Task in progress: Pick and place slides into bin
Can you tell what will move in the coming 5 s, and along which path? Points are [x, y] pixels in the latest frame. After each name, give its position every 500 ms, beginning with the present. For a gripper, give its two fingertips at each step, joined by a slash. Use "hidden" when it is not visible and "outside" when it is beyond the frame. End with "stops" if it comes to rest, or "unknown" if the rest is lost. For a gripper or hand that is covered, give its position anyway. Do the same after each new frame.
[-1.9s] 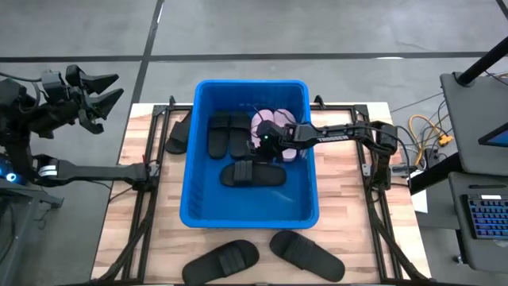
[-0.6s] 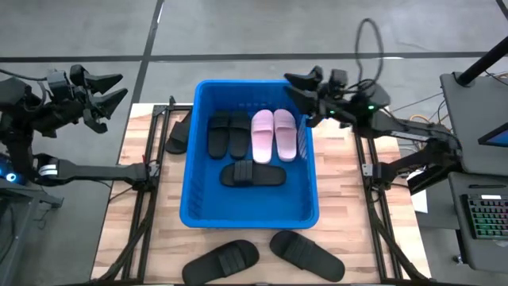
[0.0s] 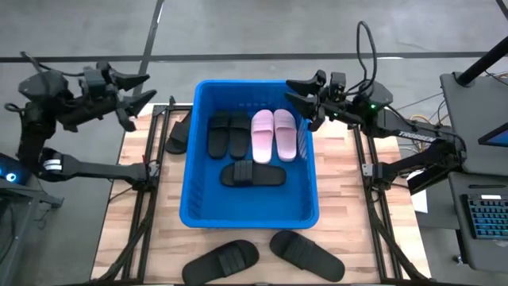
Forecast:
robot's left gripper: [167, 78]/[174, 91] [161, 71]/[172, 82] [204, 77]/[211, 89] [209, 79]/[215, 89] [188, 87]/[196, 92] [172, 87]/[182, 91] [165, 105]/[176, 108] [173, 102]/[180, 109] [164, 96]/[169, 106] [167, 107]/[174, 115] [169, 111]/[178, 116]
robot's right gripper: [285, 93]/[286, 83] [283, 95]/[285, 85] [284, 92]/[286, 82] [283, 95]/[285, 85] [280, 99]/[283, 90] [279, 102]/[282, 92] [279, 105]/[282, 95] stops

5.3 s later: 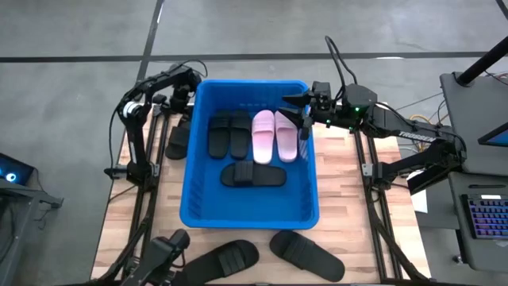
black slide sandal: [181, 135] [179, 139] [179, 142] [179, 143] [179, 143] [179, 143] [179, 143] [179, 143] [179, 143] [178, 145] [177, 148]
robot's left gripper: [167, 121]/[177, 126] [167, 124]/[176, 129] [166, 129]/[174, 133] [167, 132]/[174, 136] [164, 129]/[170, 133] [168, 131]/[174, 135] [172, 117]/[177, 122] [173, 124]/[177, 129] [170, 134]/[174, 139] [175, 137]/[179, 142] [173, 143]/[177, 148]

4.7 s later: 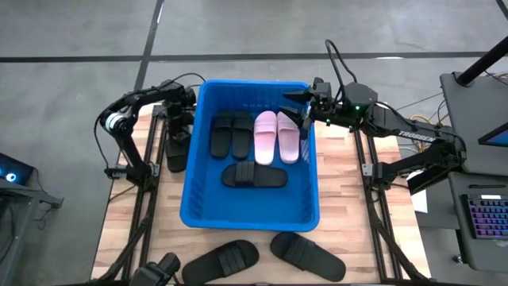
black slide sandal: [178, 146] [176, 150] [174, 155] [172, 149] [170, 133] [172, 132] [176, 134] stops
robot's left gripper: [174, 140]/[178, 145] [172, 146]/[174, 149] [168, 149]/[168, 149] [167, 145]/[167, 145] [164, 133]/[164, 133] [162, 112]/[162, 112] [158, 94]/[158, 94] [161, 93]/[161, 93] [170, 100]/[178, 108] [169, 111]/[176, 120] [171, 111]/[178, 120]

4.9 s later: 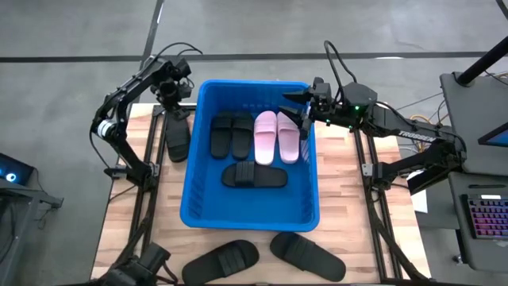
robot's left gripper: [170, 111]/[177, 120] [172, 119]/[179, 127] [174, 124]/[181, 132] [175, 125]/[181, 133] [175, 125]/[181, 133] [175, 126]/[182, 134] [177, 127]/[183, 135] [177, 130]/[183, 138] [178, 133]/[180, 136] [175, 138]/[175, 138] [171, 136]/[171, 136]

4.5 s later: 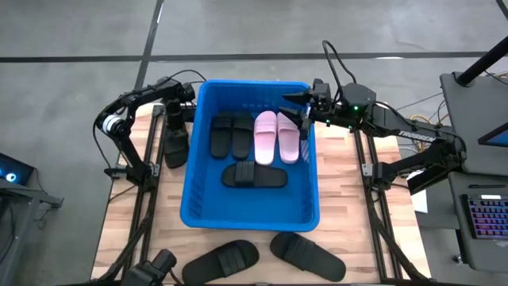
black slide sandal: [176, 141] [172, 136] [168, 131] [164, 126] [164, 111] [163, 96] [168, 79] [183, 67] [193, 62] [209, 77] [225, 93]
robot's left gripper: [175, 138]/[175, 138] [171, 136]/[171, 136] [168, 132]/[168, 132] [167, 128]/[167, 128] [166, 119]/[166, 119] [164, 102]/[164, 102] [164, 83]/[164, 83] [179, 72]/[179, 72] [188, 71]/[188, 71] [205, 79]/[205, 79] [219, 99]/[219, 99]
robot's right gripper: [278, 108]/[282, 97] [278, 108]/[282, 97] [278, 108]/[282, 97] [278, 108]/[282, 97] [278, 108]/[282, 97] [279, 106]/[283, 95] [279, 105]/[283, 95] [280, 100]/[286, 91] [281, 97]/[287, 89] [281, 95]/[288, 87] [279, 90]/[287, 83]

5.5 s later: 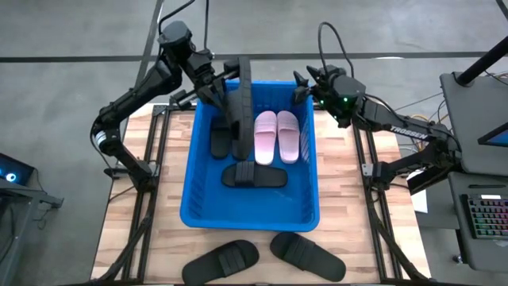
black slide sandal: [240, 108] [229, 114] [219, 116] [216, 117] [218, 118] [221, 120] [227, 121] [233, 122] [243, 124] [267, 124] [269, 133]
robot's left gripper: [225, 109]/[225, 109] [212, 115]/[212, 115] [195, 122]/[195, 122] [195, 122]/[195, 122] [197, 123]/[197, 123] [201, 123]/[201, 123] [201, 123]/[201, 123] [203, 123]/[203, 123] [223, 119]/[223, 119] [258, 118]/[258, 118] [266, 127]/[266, 127]
robot's right gripper: [294, 72]/[305, 68] [295, 78]/[306, 69] [295, 78]/[306, 69] [295, 78]/[306, 69] [295, 79]/[306, 71] [298, 89]/[308, 82] [305, 90]/[305, 89] [310, 92]/[310, 92] [313, 95]/[313, 95] [332, 92]/[332, 92] [340, 87]/[341, 87]

